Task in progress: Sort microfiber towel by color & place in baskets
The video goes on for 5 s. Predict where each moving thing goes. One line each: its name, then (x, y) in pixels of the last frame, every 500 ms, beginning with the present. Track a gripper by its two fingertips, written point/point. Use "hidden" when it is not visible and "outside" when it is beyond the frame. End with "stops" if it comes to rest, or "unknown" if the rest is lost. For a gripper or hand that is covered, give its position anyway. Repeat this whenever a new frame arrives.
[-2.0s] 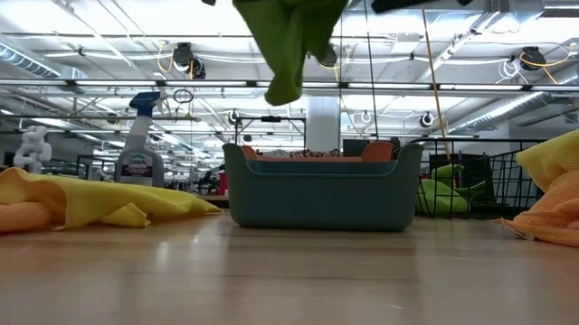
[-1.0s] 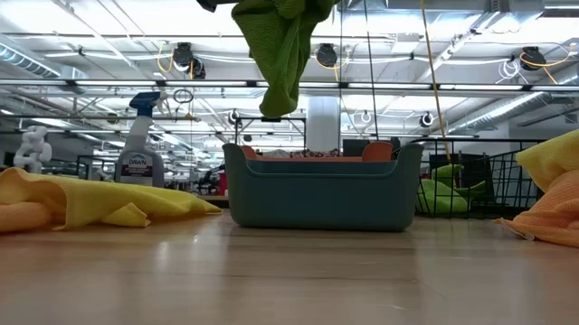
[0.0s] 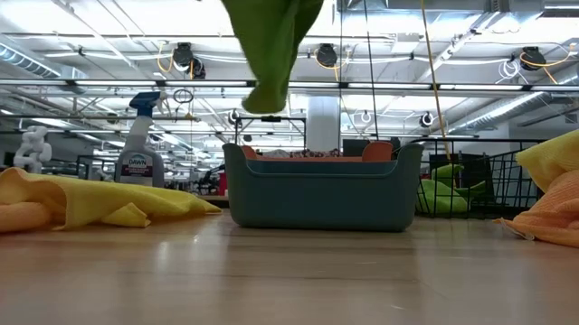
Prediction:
green microfiber towel: (272, 11) (334, 6) (404, 21) (443, 94) (450, 163) (452, 179) (458, 180) (467, 178) (469, 181) (470, 186) (471, 188)
robot's right gripper: outside outside (408, 0)/outside (436, 80)/(438, 78) (438, 152)/(439, 151) (434, 168)/(436, 167) (444, 170)/(455, 165) (450, 144)/(467, 148) (457, 140)/(477, 146) (470, 158)/(474, 157) (460, 160)/(466, 159)

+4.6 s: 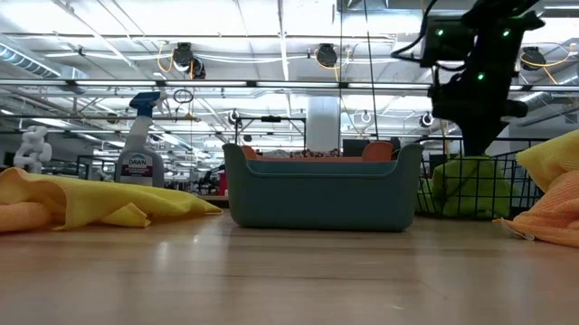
yellow microfiber towel: (98, 199) (98, 199) (98, 199) (98, 199) (98, 199) (98, 199) (93, 189) (88, 178) (86, 157) (103, 99) (111, 48)
robot's left gripper: outside outside (204, 5)/outside (184, 86)/(189, 88) (162, 123)/(177, 109) (121, 168)/(148, 170) (117, 214)/(143, 225) (117, 214)/(118, 215) (103, 121)/(103, 122) (92, 47)/(91, 47) outside
robot's right gripper: (469, 163)/(470, 163) (460, 151)/(469, 150) (440, 84)/(450, 92) (435, 20)/(430, 39) (451, 51)/(436, 66) (446, 56)/(431, 70) (432, 65)/(420, 75) (432, 64)/(420, 75) outside/(382, 9) outside outside/(150, 51)

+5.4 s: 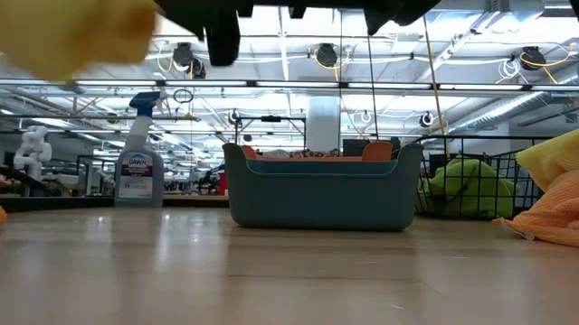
yellow microfiber towel: (68, 18) (122, 4) hidden hidden hidden (20, 14) (127, 11) (235, 5) (236, 5) (195, 5) (171, 3)

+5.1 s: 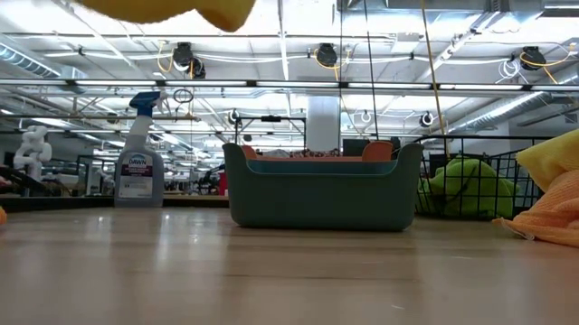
yellow microfiber towel: (167, 3) (140, 7) (234, 7) hidden hidden hidden (348, 131) (335, 143) (325, 165) (324, 170) (325, 170)
robot's right gripper: outside outside outside outside outside (360, 97)/(361, 98) (348, 132)/(349, 133) (333, 136)/(334, 136) (316, 186)/(318, 186) (307, 174)/(313, 173) (310, 130)/(317, 134)

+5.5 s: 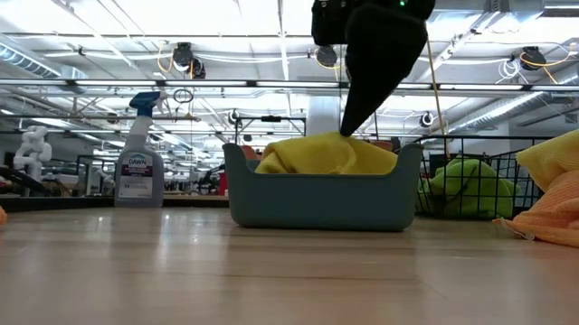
yellow microfiber towel: (326, 170) (324, 179) (323, 176) (316, 180) (316, 182) stops
robot's right gripper: (343, 133)/(344, 134) (336, 184)/(337, 184) (337, 149)/(337, 149) (315, 191)/(315, 191) (319, 162)/(319, 162) (324, 133)/(324, 133) (321, 187)/(322, 187) (345, 73)/(345, 73) outside outside outside

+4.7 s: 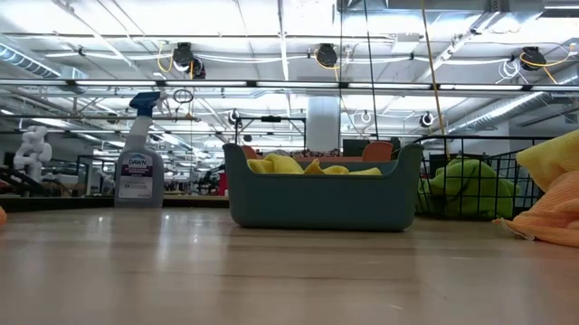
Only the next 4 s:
yellow microfiber towel: (557, 160) (556, 162) (555, 164) (554, 164) (553, 163) (537, 123) (486, 59) (433, 55) (402, 71)
orange microfiber towel: (557, 214) (556, 214) (555, 214) (555, 214) (555, 214) (546, 211) (533, 208) stops

